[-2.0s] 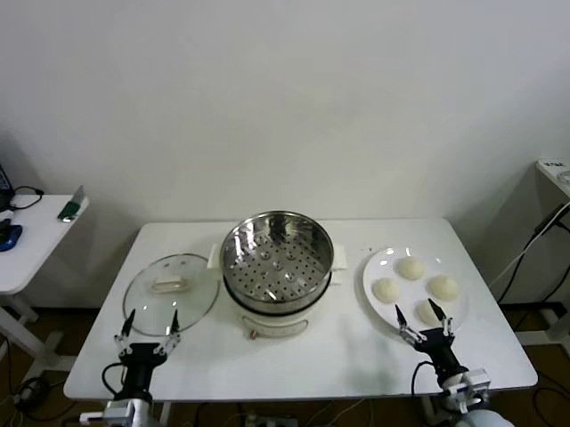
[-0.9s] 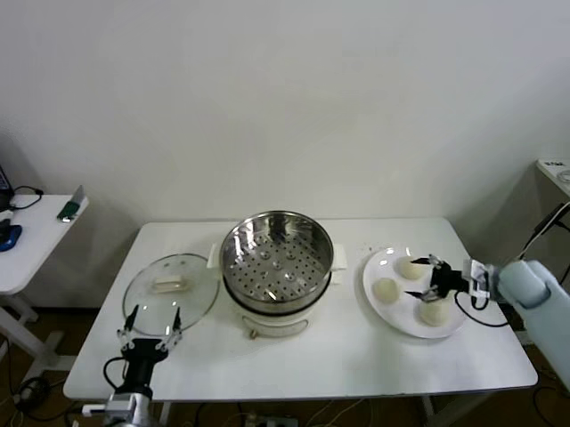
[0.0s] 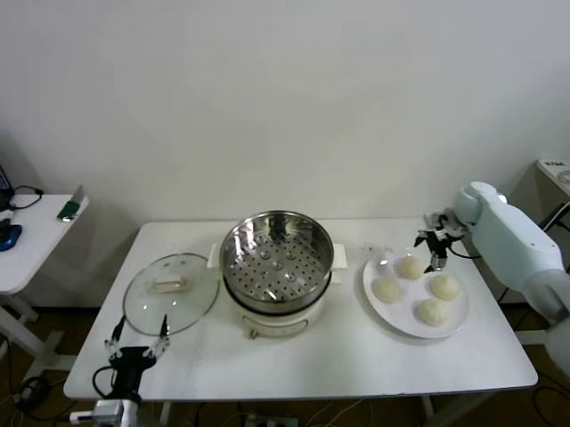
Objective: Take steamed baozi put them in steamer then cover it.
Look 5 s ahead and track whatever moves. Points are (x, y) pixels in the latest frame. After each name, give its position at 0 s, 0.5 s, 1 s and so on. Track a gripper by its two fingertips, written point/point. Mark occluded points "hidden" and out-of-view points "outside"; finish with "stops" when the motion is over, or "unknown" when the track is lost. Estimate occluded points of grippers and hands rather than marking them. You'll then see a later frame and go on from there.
white baozi: (410, 268) (410, 268) (410, 268) (408, 264) (400, 245) (372, 222) (314, 196) (283, 225) (278, 240) stops
robot's left gripper: (123, 315)/(163, 314) (121, 317)/(161, 315) (121, 320)/(161, 318) (117, 323)/(157, 321) (115, 325)/(155, 322) (112, 327)/(153, 324) (110, 329)/(151, 324) (101, 329)/(143, 323) stops
robot's right gripper: (416, 251)/(425, 277) (411, 256)/(420, 281) (408, 258)/(416, 282) (410, 258)/(419, 280) (401, 242)/(413, 263) (355, 198)/(374, 216) (288, 202)/(316, 212) (266, 231)/(294, 232) (267, 245)/(295, 242) (268, 240)/(299, 238) (298, 210)/(327, 226)

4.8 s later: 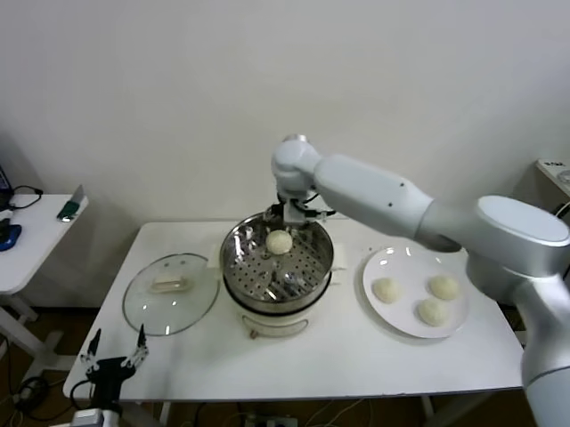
white baozi: (386, 290) (386, 290) (386, 290) (386, 290) (386, 289) (386, 276) (356, 241) (306, 210) (258, 236) (254, 262) (254, 268)
robot's left gripper: (98, 329)/(140, 324) (101, 326)/(144, 321) (100, 328)/(143, 324) (96, 332)/(140, 327) (97, 332)/(140, 327) (97, 332)/(140, 326) (105, 329)/(148, 325) (111, 329)/(154, 325) (109, 327)/(152, 323) stops
robot's right gripper: (277, 223)/(309, 229) (348, 211)/(367, 238) (388, 259)/(398, 287) (391, 274)/(399, 302) (385, 280)/(392, 304) (386, 272)/(392, 294) (363, 214)/(369, 237) (296, 200)/(300, 223) (256, 233)/(261, 257) (255, 254)/(261, 279) (264, 242)/(271, 270)

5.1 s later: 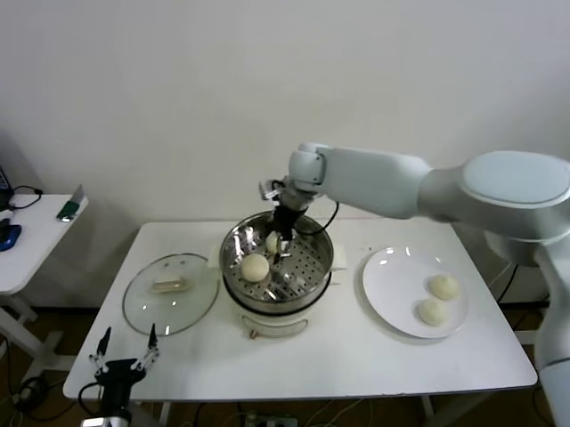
white baozi: (433, 311) (433, 311) (433, 311) (433, 311) (432, 310) (421, 290) (400, 256) (334, 226) (291, 263) (284, 275) (282, 281)
robot's left gripper: (108, 327)/(151, 323) (106, 327)/(149, 323) (106, 329)/(150, 325) (105, 334)/(149, 330) (103, 337)/(147, 333) (101, 339)/(146, 335) (104, 339)/(148, 336) stops
robot's right gripper: (277, 232)/(285, 260) (358, 233)/(371, 262) (418, 278)/(432, 308) (430, 295)/(444, 325) (429, 299)/(442, 326) (425, 297)/(438, 321) (389, 241)/(410, 260) (317, 218)/(345, 226) (274, 266)/(304, 265) (268, 288)/(302, 283) (276, 261)/(311, 261)

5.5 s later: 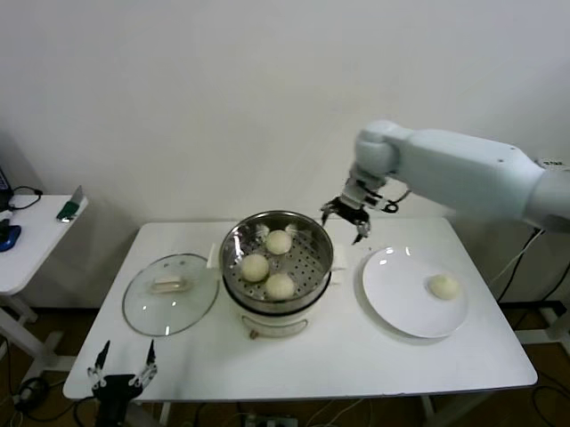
white baozi: (444, 286) (444, 286) (444, 286) (443, 284) (442, 281) (442, 278) (391, 223) (325, 197) (301, 224) (300, 251) (304, 261)
robot's left gripper: (108, 341)/(151, 339) (109, 340)/(152, 338) (108, 342)/(152, 340) (109, 344)/(153, 342) (110, 344)/(153, 343) (111, 345)/(154, 344) (117, 338)/(160, 337) (116, 334)/(161, 333) (114, 329)/(158, 328) stops
robot's right gripper: (335, 225)/(363, 247) (413, 246)/(428, 273) (444, 268)/(457, 295) (446, 275)/(458, 301) (442, 277)/(453, 301) (440, 269)/(450, 291) (389, 209)/(395, 232) (319, 182)/(324, 205) (299, 219)/(303, 243) (304, 245)/(308, 269) (307, 243)/(311, 271)

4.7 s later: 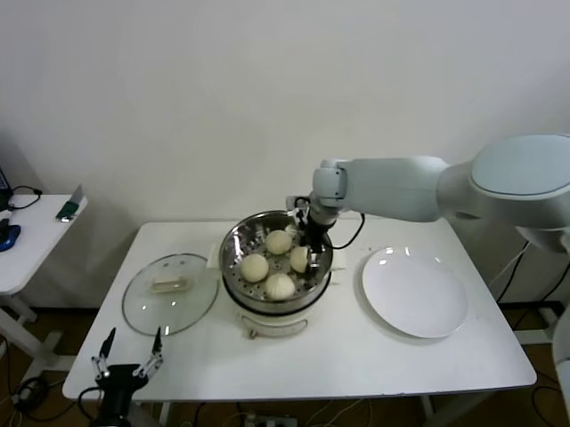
robot's left gripper: (113, 328)/(157, 327) (114, 329)/(158, 327) (111, 327)/(156, 326) (109, 322)/(155, 323) (115, 307)/(159, 316) (137, 296)/(162, 316) (157, 284)/(167, 306) (161, 270)/(168, 291) (166, 261)/(172, 282) (164, 255)/(170, 275) (169, 261)/(171, 269)
robot's right gripper: (306, 248)/(311, 273) (306, 239)/(311, 266) (306, 213)/(311, 243) (313, 192)/(305, 223) (347, 189)/(325, 210) (394, 219)/(366, 231) (432, 245)/(402, 253) (439, 252)/(407, 259) (436, 252)/(404, 260) (433, 256)/(401, 264) (434, 257)/(403, 265)

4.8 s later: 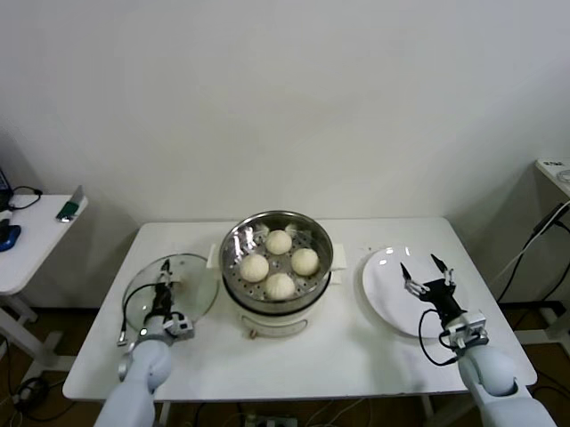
glass lid with white handle: (171, 294) (163, 292) (145, 283) (122, 272) (163, 251) (227, 244) (276, 250) (280, 251) (277, 253) stops
robot's left gripper: (167, 259)/(171, 273) (166, 263)/(166, 265) (146, 255)/(146, 257) (119, 245)/(120, 247) (156, 217)/(158, 219) (227, 209)/(228, 212) (277, 215)/(278, 217) (283, 215)/(283, 218) (278, 219)/(278, 221) (278, 222)/(278, 224) (277, 223)/(277, 228)

